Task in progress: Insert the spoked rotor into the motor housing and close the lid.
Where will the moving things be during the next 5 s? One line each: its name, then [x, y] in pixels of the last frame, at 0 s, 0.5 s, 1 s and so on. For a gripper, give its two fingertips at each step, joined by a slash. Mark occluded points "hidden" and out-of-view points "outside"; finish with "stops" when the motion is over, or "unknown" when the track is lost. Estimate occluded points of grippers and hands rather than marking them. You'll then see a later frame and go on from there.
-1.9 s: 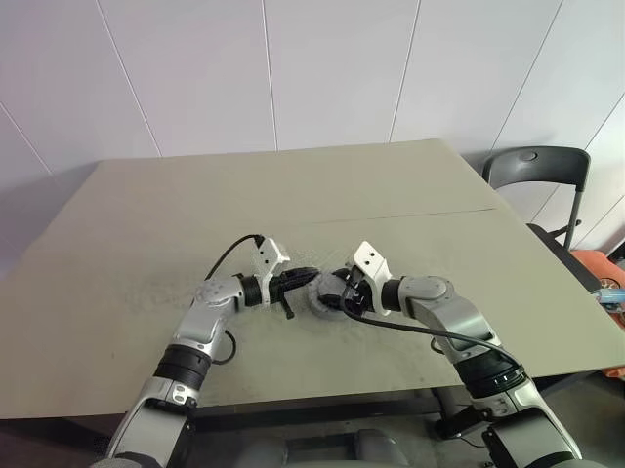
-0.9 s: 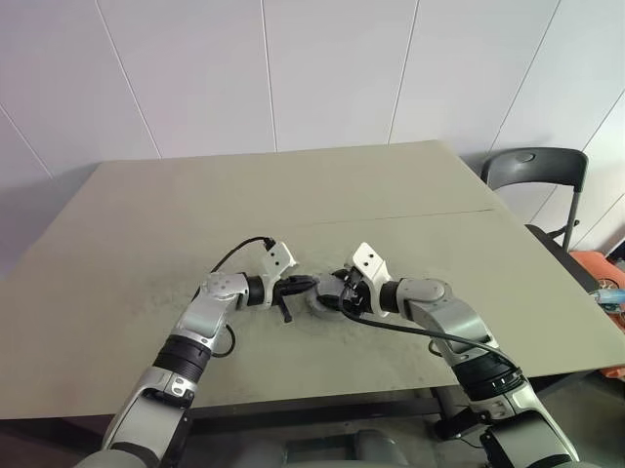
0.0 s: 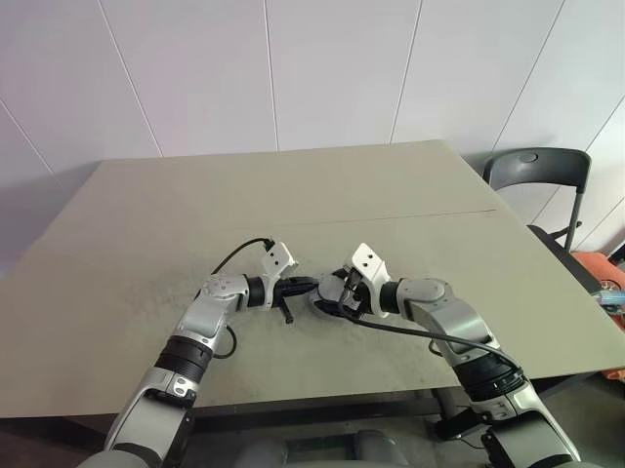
gray round motor housing: [333, 298] [334, 299] [334, 299] [330, 299] [320, 298] [317, 283] [323, 247] [319, 233] [296, 238] [289, 233] [258, 234]
gray round lid: [333, 292] [334, 292] [334, 292] [330, 293] [320, 293] [318, 279] [324, 242] [319, 228] [296, 233] [289, 228] [258, 229]
left gripper: [319, 283]/[315, 285] [320, 283]/[316, 285] [320, 282]/[316, 284] [319, 280]/[315, 283] [312, 275]/[308, 278] [307, 261]/[304, 266] [298, 242]/[295, 249] [296, 219]/[293, 231] [308, 214]/[305, 230] [292, 210]/[291, 225] [260, 214]/[260, 228]
right gripper: [313, 303]/[330, 274] [321, 291]/[339, 270] [333, 291]/[351, 283] [330, 298]/[334, 302] [315, 295]/[321, 302] [315, 279]/[319, 288] [323, 239]/[323, 252] [321, 223]/[320, 238] [302, 228]/[302, 243] [298, 224]/[299, 238] [301, 215]/[302, 234]

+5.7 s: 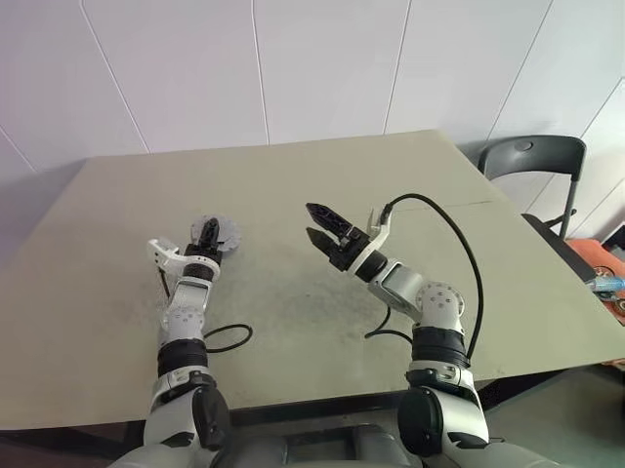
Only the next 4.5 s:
gray round motor housing: [216, 236] [196, 248] [181, 256] [171, 261] [161, 267] [170, 260] hidden [167, 261] [172, 261] [175, 260]
gray round lid: [216, 232] [196, 244] [180, 252] [170, 256] [159, 261] [168, 255] hidden [165, 256] [170, 255] [173, 254]
left gripper: [214, 218]/[217, 232] [194, 229]/[197, 242] [174, 238]/[180, 251] [153, 247]/[164, 262] [132, 255]/[147, 273] [158, 222]/[184, 254] [201, 215]/[235, 222] [231, 227]/[260, 247] [243, 225]/[271, 246] [251, 223]/[278, 245]
right gripper: [306, 204]/[306, 228] [306, 204]/[307, 228] [305, 206]/[306, 229] [304, 209]/[306, 231] [304, 212]/[307, 233] [298, 223]/[310, 236] [312, 229]/[337, 223] [330, 230]/[358, 220] [334, 233]/[362, 219] [335, 238]/[362, 221]

